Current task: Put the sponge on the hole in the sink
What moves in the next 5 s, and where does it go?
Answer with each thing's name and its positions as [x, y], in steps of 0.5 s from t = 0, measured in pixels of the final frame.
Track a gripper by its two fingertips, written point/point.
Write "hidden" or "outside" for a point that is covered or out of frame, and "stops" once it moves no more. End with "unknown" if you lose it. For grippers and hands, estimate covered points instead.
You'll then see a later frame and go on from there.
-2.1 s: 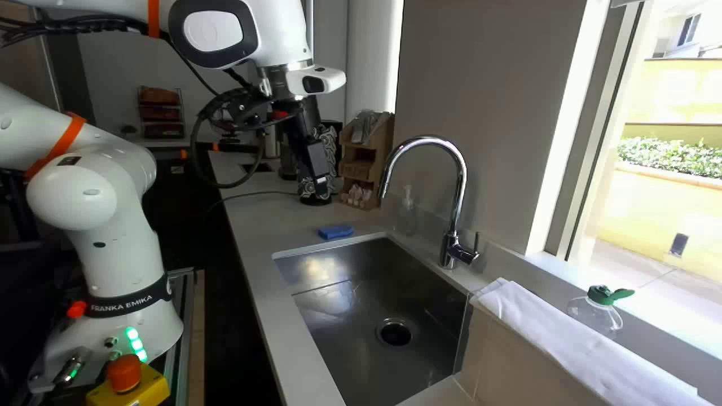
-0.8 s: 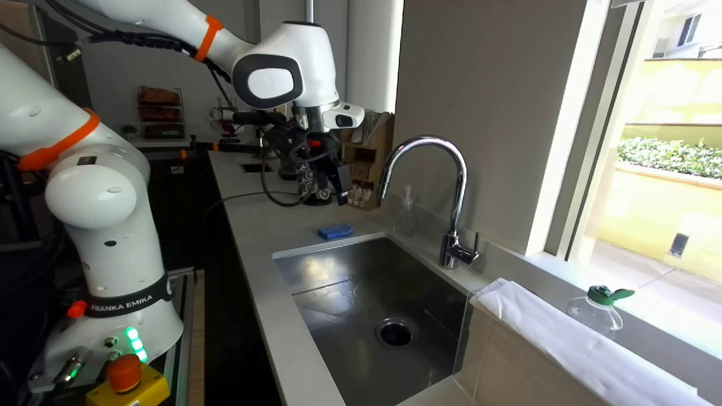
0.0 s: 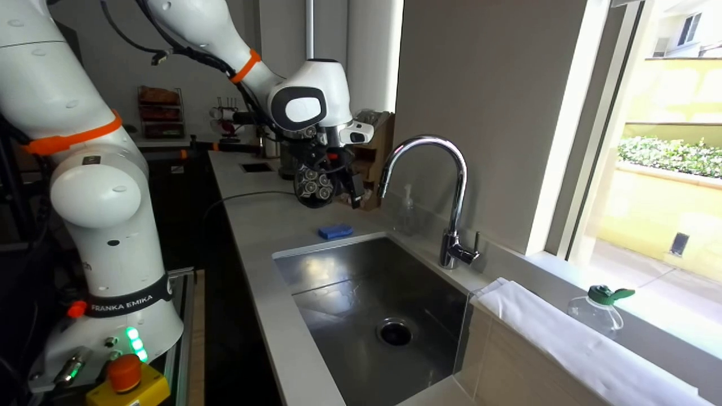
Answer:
gripper: [356, 207]/[339, 196] [359, 207]/[342, 196] [364, 202]/[351, 191] [367, 209]/[356, 196] [367, 212]/[356, 199] [366, 210]/[354, 197] [366, 210]/[355, 197] [358, 209]/[345, 199] [345, 207]/[331, 200] [347, 213]/[332, 207] [345, 219]/[331, 213]

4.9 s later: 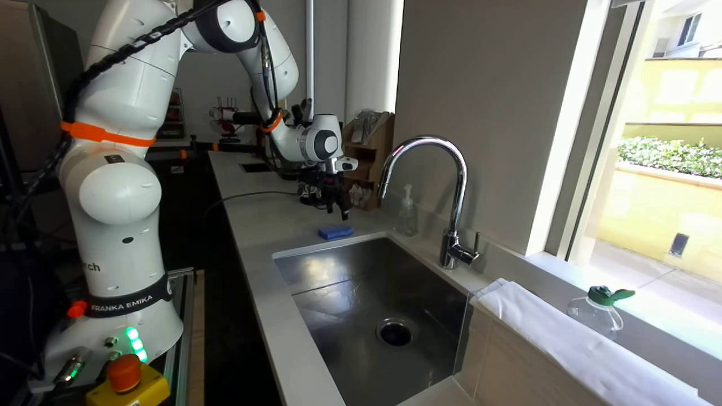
blue sponge: [336, 231] [336, 231] [336, 231] [336, 231] [336, 231] [336, 231] [336, 231] [336, 231] [336, 231] [345, 236] [347, 244]
gripper: [346, 219]/[331, 212] [344, 223]/[331, 217] [344, 225]/[332, 218] [342, 229]/[332, 220] [341, 231]/[331, 222] [340, 232]/[331, 224] [339, 234]/[330, 225] [338, 235]/[331, 229] [337, 235]/[332, 229] [347, 240]/[343, 233] [347, 248]/[346, 240]

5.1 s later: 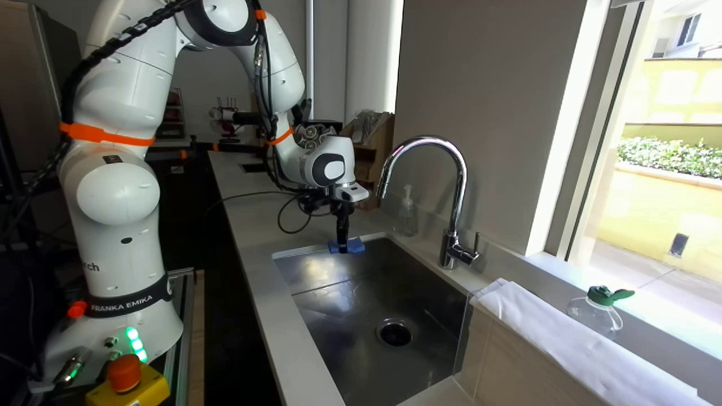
blue sponge: [346, 246] [346, 252] [346, 258] [347, 264] [357, 274] [368, 287] [378, 296] [384, 302] [387, 311] [389, 332] [389, 332]
gripper: [344, 251]/[345, 243] [340, 265]/[344, 256] [340, 269]/[344, 259] [343, 271]/[348, 261] [354, 282]/[359, 272] [362, 295]/[366, 284] [376, 305]/[377, 294] [384, 307]/[382, 295] [386, 310]/[383, 294] [387, 312]/[383, 293] [389, 315]/[384, 295]

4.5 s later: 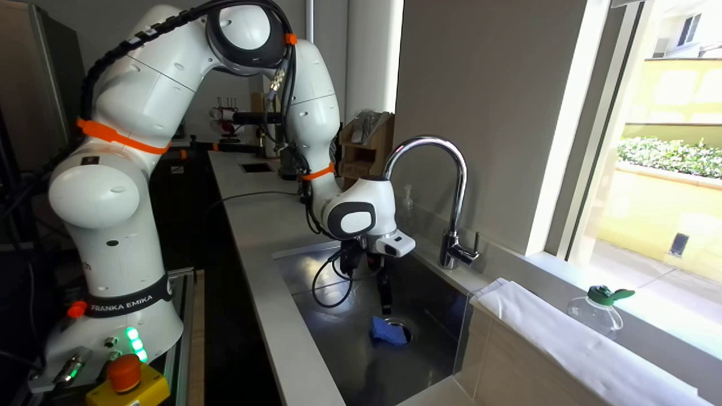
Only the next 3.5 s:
gripper: [387, 312]/[383, 293] [388, 315]/[384, 295] [389, 319]/[384, 299] [383, 314]/[379, 294] [377, 309]/[373, 288] [373, 303]/[368, 282] [368, 290]/[361, 271] [355, 275]/[351, 257]

